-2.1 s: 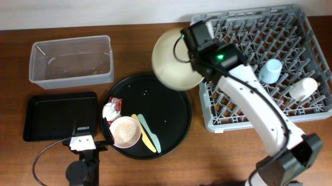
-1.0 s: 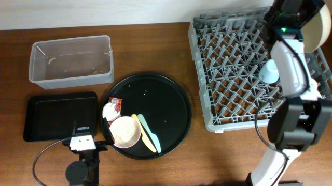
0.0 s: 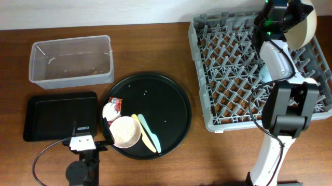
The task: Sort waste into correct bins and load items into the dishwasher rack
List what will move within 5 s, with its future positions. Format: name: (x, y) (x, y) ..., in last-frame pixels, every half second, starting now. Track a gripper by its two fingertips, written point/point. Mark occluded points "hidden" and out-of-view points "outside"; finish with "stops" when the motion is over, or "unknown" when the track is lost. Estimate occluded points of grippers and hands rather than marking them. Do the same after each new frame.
large cream bowl: (299, 25) (294, 26) (276, 32) (253, 38) stops
robot's right gripper: (311, 8)/(311, 8) (304, 9)/(304, 9) (269, 11)/outside (252, 8)/outside outside (155, 18)/(180, 8) (149, 77)/(178, 60) (162, 107)/(177, 99) (155, 128)/(155, 127) (148, 132)/(148, 132) (146, 134)/(147, 134)

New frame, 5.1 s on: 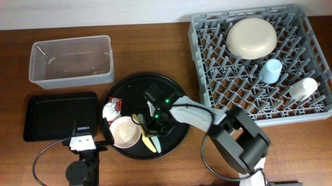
small pink bowl: (125, 132) (126, 134) (130, 137) stops
light teal plastic knife: (150, 133) (153, 131) (156, 128) stops
red wrapper: (115, 111) (114, 114) (113, 121) stops
crumpled white napkin: (111, 111) (110, 115) (109, 122) stops
rice grains: (125, 132) (126, 134) (130, 136) stops
robot's left gripper: (76, 121)/(105, 118) (76, 121)/(105, 118) (76, 121)/(105, 118) (76, 121)/(105, 118) (76, 121)/(105, 118) (76, 121)/(105, 118) (76, 121)/(105, 118) (76, 121)/(105, 118) (82, 117)/(111, 117) (87, 108)/(115, 108) (107, 130)/(123, 127)
robot's right gripper: (146, 136)/(146, 136) (148, 135)/(148, 135) (153, 131)/(153, 131) (147, 136)/(149, 136) (147, 138)/(147, 138) (148, 124)/(150, 124) (153, 124)/(160, 118) (154, 127)/(162, 119) (153, 102)/(164, 95) (148, 76)/(169, 68) (148, 76)/(170, 68)

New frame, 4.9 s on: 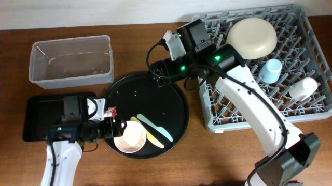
small pink bowl: (130, 137) (130, 137) (131, 137) (132, 135) (131, 131) (118, 115) (87, 112) (59, 110) (47, 112) (41, 111) (51, 104)
rice grains: (130, 136) (130, 136) (131, 136) (133, 135) (132, 130) (118, 115) (87, 112) (61, 110) (50, 113) (58, 116) (74, 118)
robot's left gripper: (105, 128)/(125, 125) (109, 137)/(121, 134) (114, 137)/(121, 136) (118, 137)/(118, 137) (117, 133)/(117, 133) (103, 117)/(103, 117) (67, 113)/(67, 113) (39, 115)/(39, 115) (30, 115)/(30, 115) (31, 111)/(31, 111) (43, 99)/(43, 99)
robot's right gripper: (148, 76)/(170, 68) (150, 75)/(172, 67) (150, 75)/(172, 67) (150, 75)/(172, 67) (150, 75)/(172, 67) (151, 74)/(173, 66) (178, 56)/(202, 57) (178, 57)/(201, 58) (179, 59)/(202, 61) (180, 61)/(203, 63) (180, 62)/(203, 64)

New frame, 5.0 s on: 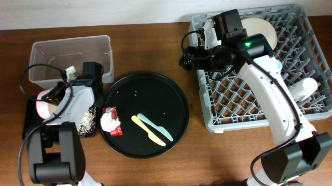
small pink bowl: (50, 104) (57, 102) (64, 105) (74, 106) (95, 102) (118, 98) (141, 94) (142, 94) (148, 93) (154, 88) hidden
crumpled white napkin: (109, 122) (109, 122) (109, 122) (109, 122) (109, 122) (109, 122) (109, 122) (109, 122) (110, 121) (110, 115) (110, 115)
robot's left gripper: (42, 99)/(42, 99) (50, 94)/(50, 94) (56, 96)/(56, 96) (65, 103)/(65, 103) (101, 93)/(101, 93) (124, 94)/(134, 95) (90, 79)/(111, 79) (47, 96)/(79, 87) stops
robot's right gripper: (180, 62)/(203, 64) (181, 65)/(204, 67) (181, 65)/(204, 67) (181, 65)/(204, 66) (188, 60)/(211, 62) (188, 75)/(211, 77) (159, 91)/(175, 88) (151, 95)/(164, 93) (158, 94)/(159, 94) (171, 75)/(171, 75) (216, 29)/(216, 29)

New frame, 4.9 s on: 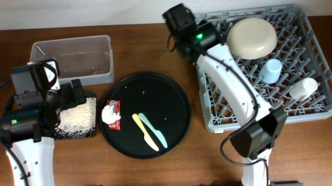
small pink bowl: hidden (240, 24) (233, 29) (233, 30) (232, 31) (234, 33) (234, 35) (229, 40) (222, 49) (217, 56) (217, 56)
robot's right gripper: (207, 35)/(208, 35) (241, 14)/(241, 13) (234, 19)/(235, 19) (235, 19)/(236, 19) (234, 22)/(234, 22) (238, 22)/(238, 22) (236, 27)/(236, 27) (230, 30)/(232, 26) (212, 31)/(213, 29) (216, 29)/(216, 28) outside

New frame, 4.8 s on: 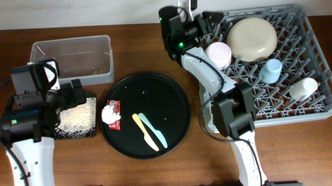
robot's right gripper: (215, 17)/(224, 13) outside outside (157, 63)/(179, 41) (160, 97)/(173, 91) (153, 126)/(163, 117) (155, 131)/(164, 121) (147, 126)/(154, 119) (147, 130)/(155, 121) (151, 127)/(154, 124) (153, 116)/(157, 111)

